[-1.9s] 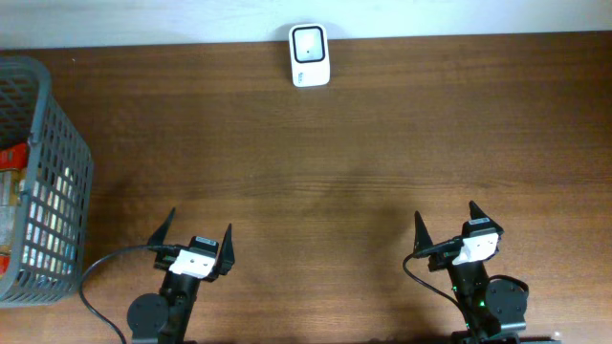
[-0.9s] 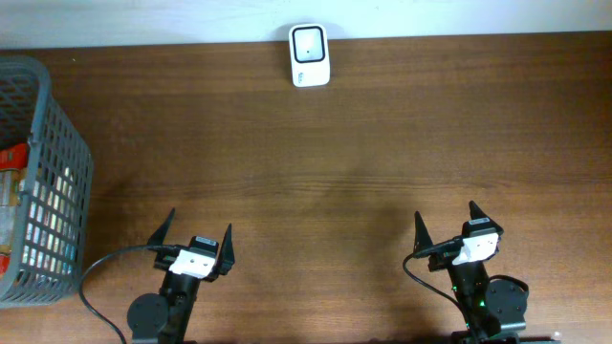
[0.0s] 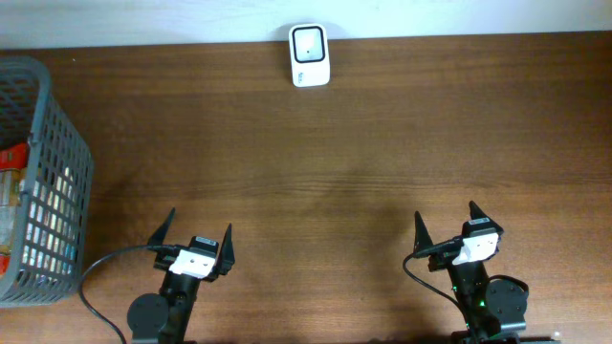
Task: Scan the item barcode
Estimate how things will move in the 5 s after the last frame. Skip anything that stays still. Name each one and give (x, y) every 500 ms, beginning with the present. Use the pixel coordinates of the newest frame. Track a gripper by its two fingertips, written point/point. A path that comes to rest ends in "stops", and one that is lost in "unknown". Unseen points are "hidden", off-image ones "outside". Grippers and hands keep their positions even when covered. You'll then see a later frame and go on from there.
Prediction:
left gripper: (174, 208)/(230, 224) (165, 203)/(226, 217) (204, 145)/(215, 177) outside outside outside outside outside outside outside outside

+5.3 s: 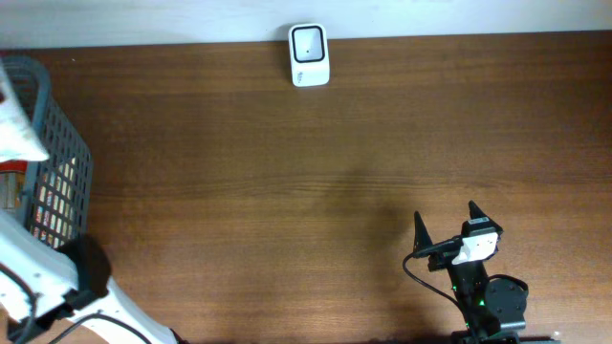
white tube with gold cap: (10, 115) (198, 117) (288, 161) (341, 187) stops
yellow snack bag: (51, 210) (51, 210) (51, 210) (51, 210) (51, 210) (51, 212) (31, 201) (69, 174) (238, 154) (261, 175) (284, 195)
left gripper: outside (198, 80)/(203, 100) (277, 126)/(295, 134) (325, 153)/(350, 155) outside outside (21, 186)/(21, 210) outside (251, 105)/(249, 127) outside outside

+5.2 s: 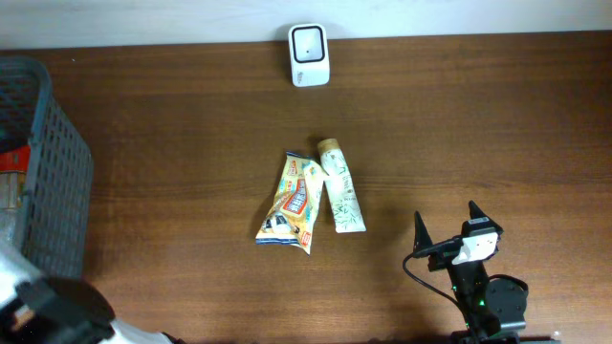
orange spaghetti pack: (8, 210) (7, 211) (3, 213) (55, 212) (194, 205) (250, 203) stops

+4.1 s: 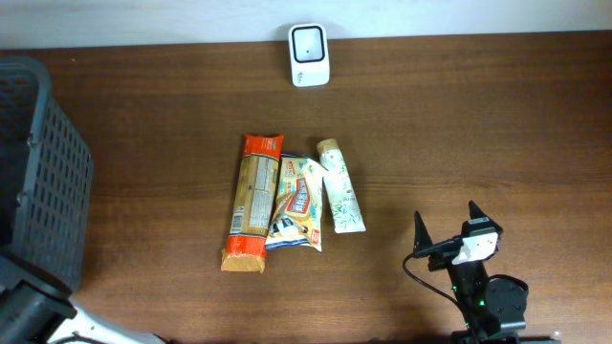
white tube with gold cap: (341, 187) (341, 187) (341, 187) (341, 187) (341, 187) (341, 187) (340, 185) (339, 180) (344, 180) (359, 185) (371, 186)
yellow snack bag: (297, 204) (297, 204) (297, 204) (297, 204) (297, 204) (297, 204) (297, 205) (296, 208) (296, 213) (297, 221) (297, 221)
left gripper: outside outside outside (240, 150)/(230, 172) (212, 123)/(211, 148) (171, 119)/(169, 139) (155, 117)/(153, 136) stops
right gripper: (417, 211)/(471, 201) (417, 211)/(471, 201) (417, 211)/(471, 201) (417, 211)/(471, 201) (413, 208)/(467, 194) (407, 203)/(461, 186) (387, 207)/(431, 187) (358, 215)/(386, 194) (348, 214)/(363, 195) (366, 201)/(373, 187) (365, 181)/(374, 171)

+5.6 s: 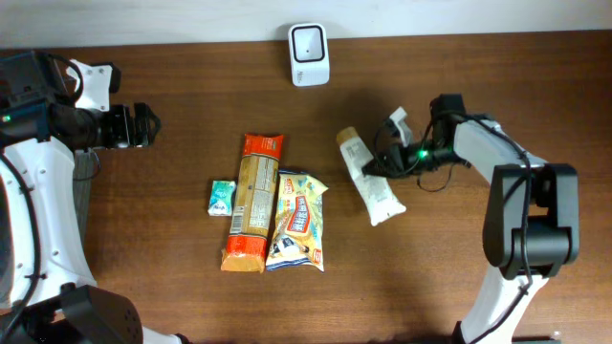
white tube with gold cap: (370, 178) (352, 124) (334, 71) (318, 36) (329, 43) (340, 50) (447, 152) (483, 182) (490, 188) stops
yellow snack bag: (297, 221) (297, 221) (297, 221) (297, 221) (297, 221) (297, 221) (297, 221) (297, 221) (297, 221) (337, 210) (402, 191)
right gripper: (362, 172)/(372, 162) (346, 119)/(355, 116) (330, 65)/(338, 70) (317, 35)/(324, 41) (324, 48)/(336, 45) (331, 61)/(348, 49) (427, 143)/(447, 135) (423, 131)/(436, 110) (327, 185)/(334, 163) (336, 182)/(342, 166) (383, 167)/(393, 162)

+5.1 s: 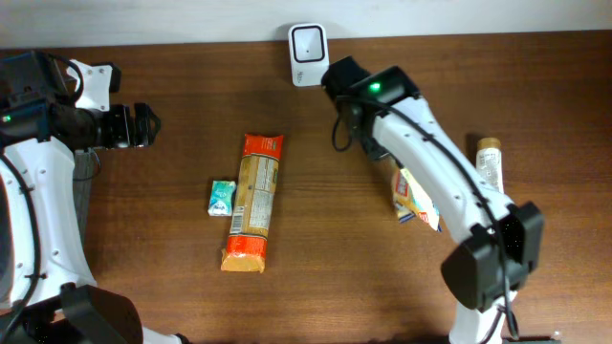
yellow snack bag: (415, 187) (350, 205) (340, 209) (372, 183) (392, 191) (412, 181) (432, 171) (452, 161) (416, 177) (371, 212) (385, 211)
right gripper: (392, 164)/(404, 161) (343, 170)/(349, 150) (361, 178)/(366, 160) (390, 156)/(393, 145) (375, 172)/(386, 166) (401, 160)/(411, 153) (427, 148)/(436, 140) (453, 136)/(461, 127) (382, 162)/(382, 148) (285, 204)/(270, 182) (327, 239)/(354, 218)

